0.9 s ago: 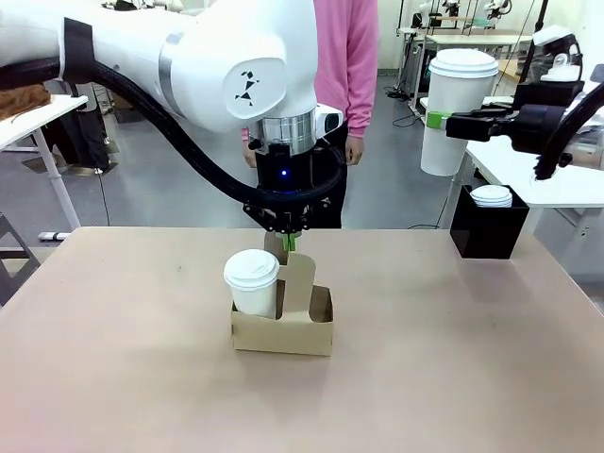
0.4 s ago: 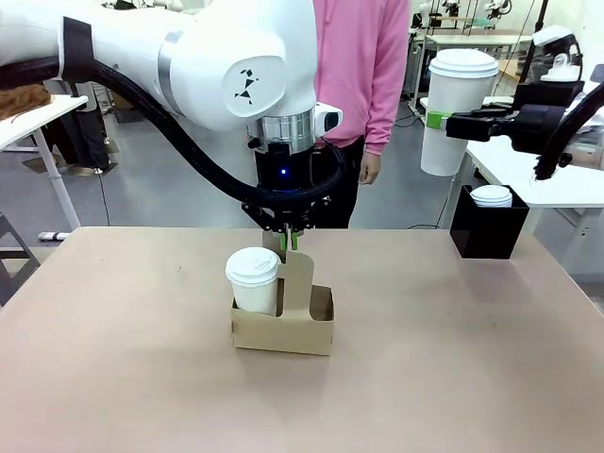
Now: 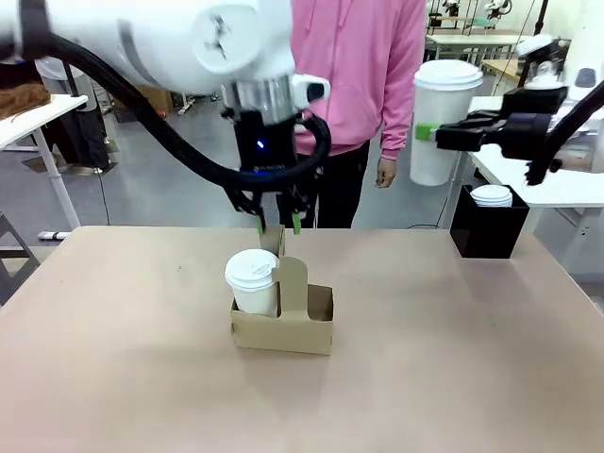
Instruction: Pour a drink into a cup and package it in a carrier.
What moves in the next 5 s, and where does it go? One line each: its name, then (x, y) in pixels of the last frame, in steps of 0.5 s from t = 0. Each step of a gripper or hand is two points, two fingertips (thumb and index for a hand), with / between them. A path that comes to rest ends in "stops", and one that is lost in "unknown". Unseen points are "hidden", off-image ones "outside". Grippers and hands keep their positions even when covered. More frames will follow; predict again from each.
white lidded paper cup: (442, 121) (377, 171) (353, 203) (348, 210) (341, 220) (331, 239) (321, 259) (318, 270) (315, 279) (315, 284) (315, 289)
hand on the left: outside (278, 193)/(275, 200) (259, 215)/(255, 223) (253, 222)/(248, 230) (250, 227)/(244, 235) (259, 226)/(253, 233) (268, 226)/(262, 232) (277, 224)/(270, 231) (276, 226)/(270, 233) stops
hand on the right: (378, 182)/(381, 188) outside outside outside outside outside (387, 219)/(391, 226) outside (390, 225)/(394, 232) stops
robot's left gripper: (307, 230)/(258, 230) (201, 181)/(157, 179) (135, 178)/(109, 169) (134, 184)/(109, 175) (106, 212)/(97, 201) (95, 255)/(91, 233) (85, 281)/(81, 256) (95, 286)/(88, 261) stops
robot's right gripper: (439, 121)/(419, 128) (369, 170)/(364, 183) (343, 201)/(342, 218) (341, 202)/(341, 219) (325, 216)/(335, 237) (304, 237)/(317, 258) (302, 254)/(317, 274) (300, 270)/(315, 289) (297, 281)/(314, 300) (300, 281)/(318, 304) (320, 264)/(338, 290)

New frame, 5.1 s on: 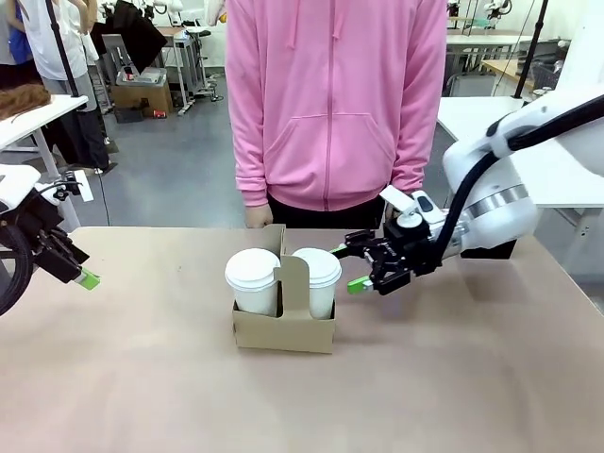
brown cardboard cup carrier: (285, 306) (285, 306) (285, 306) (285, 306) (285, 306) (290, 298) (318, 259) (357, 219) (444, 174) (531, 128) (550, 122)
white lidded paper cup: (255, 289) (255, 289) (255, 289) (255, 289) (255, 289) (261, 282) (292, 245) (335, 208) (426, 165) (516, 122) (540, 120)
white lidded paper cup: (315, 290) (315, 290) (315, 290) (315, 290) (315, 290) (320, 282) (344, 244) (379, 206) (464, 165) (548, 125) (559, 120)
hand on the left: (271, 226)/(265, 232) (272, 224)/(266, 231) (271, 223)/(265, 230) (270, 224)/(264, 230) (273, 212)/(266, 220) (289, 169)/(281, 179) (323, 169)/(314, 177) (368, 163)/(360, 168) (459, 130)/(458, 133) (549, 96)/(555, 97) (572, 93)/(579, 93)
robot's right gripper: (328, 259)/(346, 286) (421, 235)/(428, 253) (496, 258)/(496, 268) (502, 265)/(498, 275) stops

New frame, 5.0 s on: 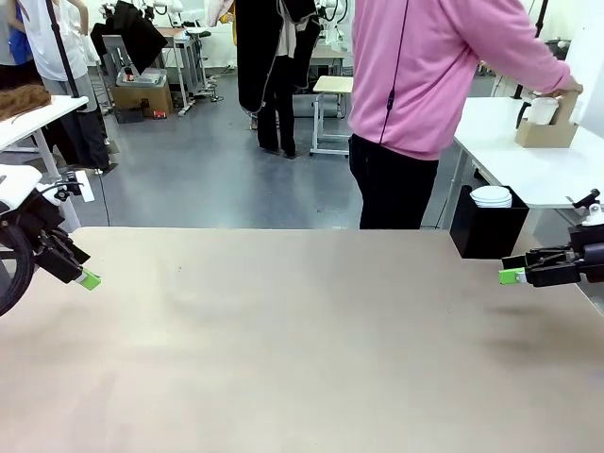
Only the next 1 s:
hand on the left: (572, 93)/(579, 93) (545, 103)/(552, 102) (399, 193)/(403, 198)

